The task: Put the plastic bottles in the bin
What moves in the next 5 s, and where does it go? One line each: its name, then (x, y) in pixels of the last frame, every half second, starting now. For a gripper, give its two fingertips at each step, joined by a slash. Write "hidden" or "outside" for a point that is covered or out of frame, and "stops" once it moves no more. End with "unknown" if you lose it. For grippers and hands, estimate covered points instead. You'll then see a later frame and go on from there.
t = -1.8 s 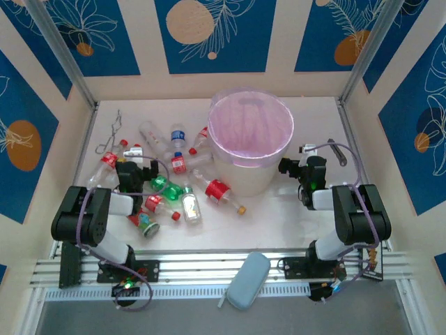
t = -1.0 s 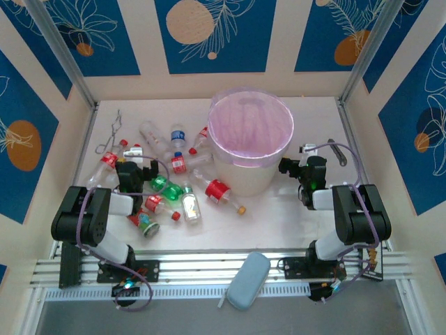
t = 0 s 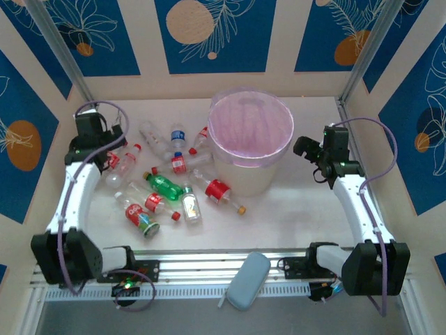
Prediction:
clear cola bottle with red cap: (105, 166) (105, 166) (105, 166) (104, 165) (101, 162) (99, 159) (119, 142) (138, 129) (148, 127) (147, 119) (183, 86)
robot's left gripper: (85, 142)/(112, 132) (85, 145)/(109, 143) (90, 151)/(115, 152) (99, 157)/(117, 157) (100, 156)/(114, 156) (94, 146)/(109, 145) (99, 117)/(112, 112) (134, 112)/(139, 104) (143, 110)/(145, 102) (136, 107)/(139, 94) (119, 117)/(128, 104)
robot's right gripper: (307, 144)/(331, 157) (304, 160)/(327, 172) (307, 157)/(330, 170) (310, 155)/(333, 168) (311, 154)/(335, 168) (310, 133)/(335, 144) (224, 124)/(247, 118) (156, 142)/(175, 130) (143, 138)/(157, 131) (145, 128)/(155, 123) (182, 95)/(192, 90)

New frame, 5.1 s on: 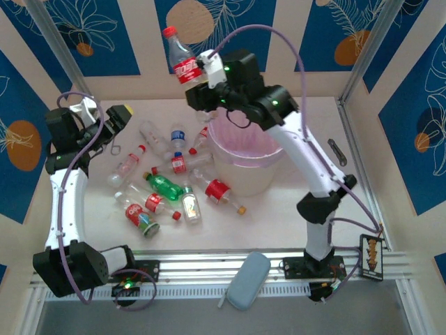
clear cola bottle with red cap: (192, 78) (222, 101) (243, 120) (247, 126) (247, 126) (245, 153) stops
clear bottle with red cap: (125, 168) (125, 168) (125, 168) (125, 168) (125, 168) (125, 168) (125, 168) (125, 168) (125, 168) (122, 163) (120, 149)
robot's left gripper: (117, 123)/(129, 110) (114, 151)/(135, 141) (109, 155)/(132, 147) (108, 157)/(132, 150) (108, 158)/(132, 152) (107, 160)/(133, 155) (101, 168)/(127, 164) (106, 165)/(131, 165) (109, 168)/(131, 168) (114, 174)/(129, 174) (115, 160)/(126, 160)
robot's right gripper: (192, 90)/(204, 85) (236, 111)/(248, 107) (248, 132)/(259, 129) (248, 137)/(261, 133) (248, 138)/(263, 133) (245, 137)/(262, 132) (245, 124)/(265, 118) (247, 128)/(269, 121) (251, 128)/(273, 123) (250, 127)/(271, 123) (245, 127)/(266, 123)

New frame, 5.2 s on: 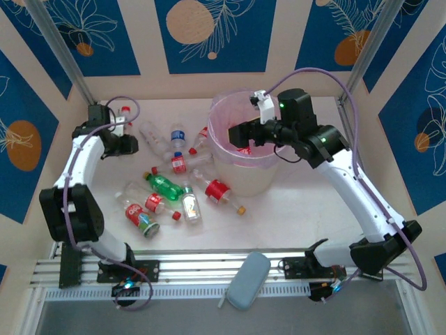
clear bottle with red cap: (124, 133) (160, 122) (180, 124) (183, 120) (200, 111) (235, 101) (243, 120) (240, 137) (238, 145) (235, 149) (233, 154)
robot's left gripper: (124, 148)/(134, 147) (167, 139)/(174, 140) (185, 143)/(190, 145) (182, 140)/(194, 144) (169, 147)/(186, 153) (146, 159)/(167, 155) (131, 173)/(153, 164) (122, 186)/(145, 176) (118, 203)/(140, 191) (117, 213)/(139, 200) (125, 225)/(144, 211)
robot's right gripper: (232, 128)/(252, 122) (198, 122)/(218, 117) (176, 120)/(192, 116) (177, 118)/(186, 117) (196, 95)/(206, 93) (239, 82)/(250, 81) (242, 118)/(252, 114) (238, 138)/(248, 133) (232, 140)/(248, 134) (236, 125)/(259, 117) (252, 119)/(276, 115)

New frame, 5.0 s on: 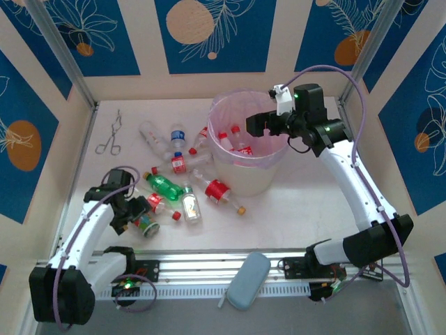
bottle with red and green label: (138, 216) (137, 217) (133, 203) (139, 172) (164, 150) (181, 133) (188, 121) (195, 109) (237, 112) (252, 132) (244, 142)
robot's left gripper: (125, 224)/(144, 211) (133, 229)/(147, 217) (133, 221)/(143, 212) (145, 170)/(155, 164) (175, 143)/(181, 141) (182, 147)/(187, 148) (181, 146)/(191, 148) (175, 151)/(188, 158) (160, 168)/(180, 164) (141, 181)/(164, 174) (137, 187)/(161, 180)
robot's right gripper: (252, 119)/(276, 115) (254, 120)/(277, 118) (255, 119)/(278, 117) (228, 122)/(249, 117) (184, 122)/(205, 117) (170, 124)/(188, 120) (172, 124)/(183, 121) (183, 101)/(195, 99) (238, 93)/(251, 91) (246, 125)/(260, 122) (241, 142)/(253, 138)

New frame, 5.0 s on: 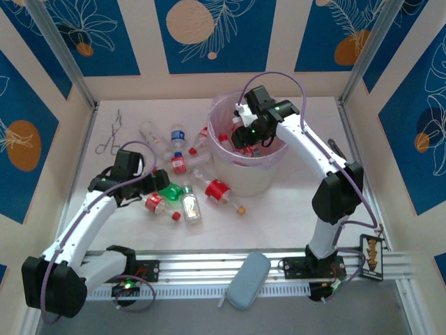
bottle with red and green label: (245, 142) (239, 148) (237, 151) stops
clear cola bottle with red cap: (151, 200) (151, 200) (151, 200) (149, 202) (146, 200) (151, 174) (164, 139) (183, 130) (189, 127) (195, 111) (244, 83)
robot's left gripper: (137, 186)/(162, 179) (134, 196)/(159, 187) (135, 204)/(158, 193) (146, 219)/(162, 203) (146, 217)/(158, 207) (145, 183)/(158, 177) (164, 153)/(175, 150) (187, 145)/(195, 146) (189, 148)/(197, 149) (183, 150)/(197, 156) (180, 160)/(194, 166)
robot's right gripper: (242, 141)/(254, 137) (234, 147)/(252, 140) (234, 139)/(258, 130) (249, 130)/(274, 122) (248, 133)/(274, 127) (248, 130)/(273, 126) (213, 127)/(236, 120) (180, 121)/(201, 117) (181, 116)/(194, 114) (182, 95)/(193, 93) (237, 65)/(250, 63)

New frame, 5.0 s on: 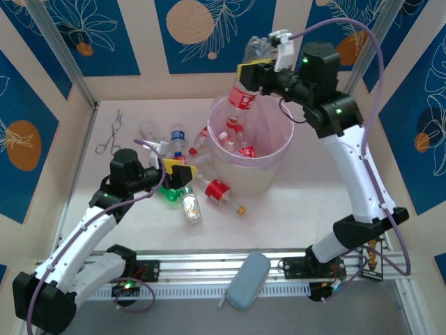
clear cola bottle with red cap: (247, 81) (251, 112) (246, 122) (241, 133) (239, 139) stops
green plastic bottle: (165, 186) (165, 186) (165, 186) (165, 186) (165, 186) (165, 186) (165, 186) (163, 188) (160, 182) (160, 162) (179, 142)
robot's left gripper: (179, 161)/(194, 166) (172, 175)/(191, 174) (169, 177)/(189, 175) (169, 177)/(188, 175) (167, 177)/(188, 175) (155, 182)/(177, 175) (152, 196)/(169, 180) (156, 200)/(167, 182) (158, 199)/(165, 188) (156, 178)/(166, 169) (178, 150)/(188, 148)
robot's right gripper: (244, 64)/(257, 63) (245, 96)/(256, 94) (237, 127)/(246, 122) (237, 139)/(248, 132) (231, 141)/(249, 130) (235, 128)/(256, 116) (257, 116)/(281, 110) (256, 120)/(279, 115) (255, 120)/(278, 116) (254, 121)/(277, 117) (215, 125)/(235, 119)

